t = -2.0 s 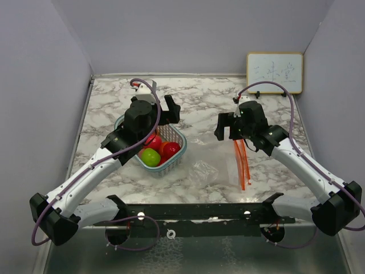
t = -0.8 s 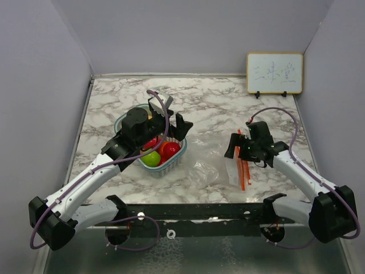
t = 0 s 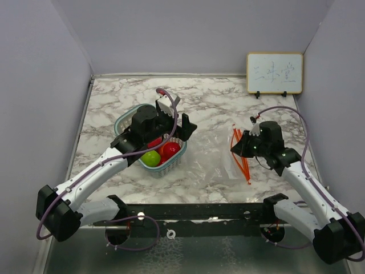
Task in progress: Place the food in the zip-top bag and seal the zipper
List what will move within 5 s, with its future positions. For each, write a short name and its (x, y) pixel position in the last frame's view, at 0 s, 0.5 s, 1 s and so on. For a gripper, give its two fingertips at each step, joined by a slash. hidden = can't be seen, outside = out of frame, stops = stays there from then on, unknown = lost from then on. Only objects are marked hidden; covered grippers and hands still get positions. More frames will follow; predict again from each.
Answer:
clear zip-top bag with orange zipper: (216, 156) (219, 152) (224, 151) (224, 151) (224, 152) (213, 148) (208, 145) (210, 145) (214, 143) (223, 130) (224, 121)
second clear zip-top bag with orange zipper: (224, 156) (226, 156) (226, 156) (226, 156) (228, 156) (228, 157) (228, 157) (228, 157) (228, 157) (242, 155) (253, 153)
robot's left gripper: (180, 116)/(197, 126) (203, 120)/(216, 126) (218, 128)/(229, 133) (228, 131)/(234, 134) (227, 134)/(227, 134) (216, 128)/(216, 128) (215, 124)/(215, 124) (215, 124)/(215, 124) (218, 123)/(218, 123) (205, 116)/(211, 118) (207, 113)/(223, 119)
robot's right gripper: (232, 149)/(233, 149) (230, 142)/(230, 142) (228, 142)/(229, 141) (227, 141)/(227, 140) (228, 136)/(233, 134) (233, 133)/(247, 132) (227, 134)/(239, 132) (224, 135)/(235, 134) (225, 130)/(227, 130) (239, 120)/(239, 120) (228, 112)/(229, 112)

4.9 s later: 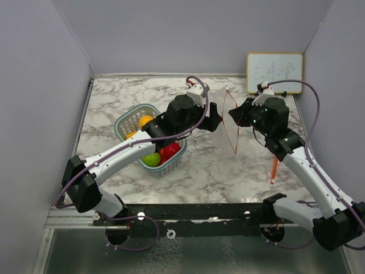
clear zip-top bag with orange zipper: (225, 121) (220, 119) (213, 116) (209, 105) (189, 95) (152, 80) (122, 86) (118, 89) (129, 95) (151, 111) (158, 122)
light blue plastic basket: (151, 140) (151, 140) (151, 140) (151, 140) (151, 140) (151, 140) (152, 141) (155, 141) (179, 131) (198, 125) (202, 125)
yellow-orange peach: (147, 123) (147, 123) (147, 123) hidden hidden (147, 123) (147, 124) (147, 125) (175, 115) (202, 111) (208, 111)
bright red apple: hidden hidden hidden (152, 142) (152, 142) (152, 142) (153, 142) (154, 143) (178, 132) (198, 127) (201, 127)
green apple: (151, 158) (151, 158) (151, 158) (151, 158) (151, 158) (151, 158) (151, 157) (156, 157) (172, 146) (187, 137) (190, 136)
orange persimmon with green top: hidden hidden hidden hidden hidden (151, 133) (150, 133) (150, 135) (180, 124) (203, 120) (208, 120)
yellow bell pepper: (133, 140) (133, 140) (133, 140) hidden hidden (133, 140) (134, 140) (135, 143) (163, 129) (186, 119) (190, 118)
dark red apple: (172, 150) (172, 150) (172, 150) (172, 150) (172, 150) (172, 150) (172, 150) (176, 150) (194, 144) (208, 142) (210, 142)
round orange: (166, 149) (166, 149) (166, 149) (166, 149) (166, 149) (166, 149) (166, 149) (169, 149) (189, 142) (204, 139) (207, 139)
glossy red pepper: (161, 162) (161, 162) (161, 162) (161, 162) (161, 162) (161, 162) (162, 162) (166, 162) (183, 152) (195, 146) (197, 145)
robot's left gripper: (205, 112)/(222, 118) (211, 117)/(225, 121) (208, 118)/(210, 119) (196, 102)/(196, 102) (184, 100)/(184, 100) (137, 83)/(137, 83) (114, 92)/(114, 92) (107, 96)/(107, 96) (116, 97)/(116, 97) (141, 111)/(141, 111) (149, 120)/(149, 120)
robot's right gripper: (230, 111)/(231, 111) (222, 111)/(223, 111) (221, 108)/(222, 108) (233, 102)/(235, 102) (205, 102)/(216, 96) (201, 115)/(208, 105) (168, 125)/(176, 119) (163, 125)/(167, 122) (194, 117)/(196, 116) (219, 117)/(222, 117) (212, 115)/(225, 112)

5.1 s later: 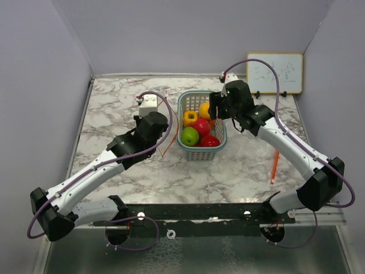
clear zip-top bag with orange zipper: (159, 123) (157, 129) (151, 135) (156, 137) (161, 127) (164, 125) (165, 126) (167, 123) (165, 110) (169, 118) (168, 122)
yellow-orange peach: (208, 111) (208, 111) hidden (206, 105) (192, 109) (178, 124) (173, 120) (173, 114) (176, 112) (174, 118) (168, 136)
robot's left gripper: (151, 122)/(151, 122) (150, 127)/(150, 127) (146, 133)/(146, 133) (152, 136)/(152, 136) (160, 121)/(160, 121) (163, 128)/(164, 127) (164, 128)/(164, 128) (168, 124)/(168, 124) (170, 113)/(170, 113) (168, 120)/(168, 120) (166, 121)/(166, 121)
robot's right gripper: (209, 111)/(224, 108) (196, 112)/(213, 107) (200, 112)/(213, 109) (202, 110)/(216, 107) (190, 120)/(198, 111) (183, 129)/(186, 118) (177, 123)/(184, 115) (171, 120)/(182, 113) (174, 122)/(188, 112) (174, 117)/(188, 106) (174, 112)/(191, 98)

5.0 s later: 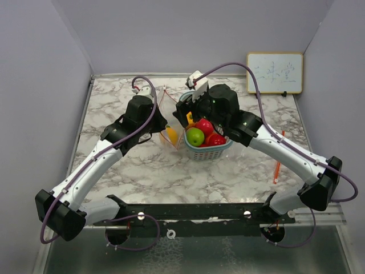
clear zip-top bag with orange zipper: (168, 122) (158, 127) (159, 128) (161, 129) (162, 129) (165, 128) (169, 131) (161, 128) (161, 130) stops
yellow-orange peach: (168, 136) (153, 141) (149, 143) (150, 143) (150, 143) (154, 145) (162, 149) stops
bright red apple: (204, 127) (204, 127) (205, 127) (204, 120) (185, 125) (174, 125) (166, 132) (153, 135) (155, 134) (155, 134) hidden
green apple: (196, 138) (196, 138) (196, 138) (196, 138) (196, 138) (196, 138) (196, 138) (196, 138) (197, 139) (191, 118) (181, 117)
robot's left gripper: (166, 121)/(166, 121) (149, 126)/(149, 126) (156, 130)/(156, 130) (158, 129)/(158, 129) (160, 129)/(161, 129) (166, 129)/(166, 129) (169, 128)/(169, 128) (159, 126)/(159, 126) (158, 130)/(158, 130) stops
robot's right gripper: (173, 113)/(190, 98) (191, 108)/(209, 101) (194, 125)/(211, 120) (198, 124)/(211, 120) (175, 125)/(180, 114) (167, 122)/(175, 115) (170, 117)/(186, 107) (187, 123)/(206, 116) (190, 140)/(202, 135) (189, 122)/(200, 117) (165, 119)/(171, 111)

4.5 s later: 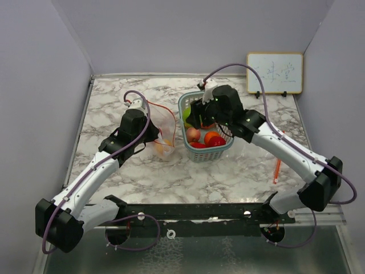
yellow-orange peach: (163, 147) (162, 149) (161, 152) stops
green apple: (190, 116) (180, 117) (170, 122) (165, 135) stops
robot's right gripper: (188, 120)/(199, 114) (164, 120)/(170, 112) (172, 121)/(182, 115) (179, 117)/(197, 108) (196, 132)/(216, 125) (200, 137)/(219, 131) (195, 123)/(215, 119) (202, 127)/(211, 125) (203, 106)/(214, 104) (194, 123)/(212, 117) (198, 125)/(213, 119)

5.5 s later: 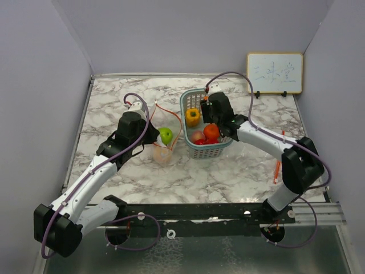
orange persimmon with green top: (209, 104) (187, 99) (166, 120) (169, 139) (165, 148) (164, 148) (165, 148) (166, 147) (166, 146) (166, 148) (165, 149)
yellow bell pepper: (192, 117) (192, 118) (192, 117) hidden (192, 117) (192, 117) (195, 114) (185, 117) (170, 123) (171, 133) (172, 139)
robot's right gripper: (204, 113)/(212, 111) (184, 112)/(189, 107) (167, 132)/(171, 125) (172, 126)/(187, 112) (190, 110)/(210, 106) (186, 120)/(204, 116) (192, 123)/(202, 121) (187, 109)/(196, 103) (168, 136)/(175, 127) (171, 134)/(184, 121) (160, 112)/(176, 107)

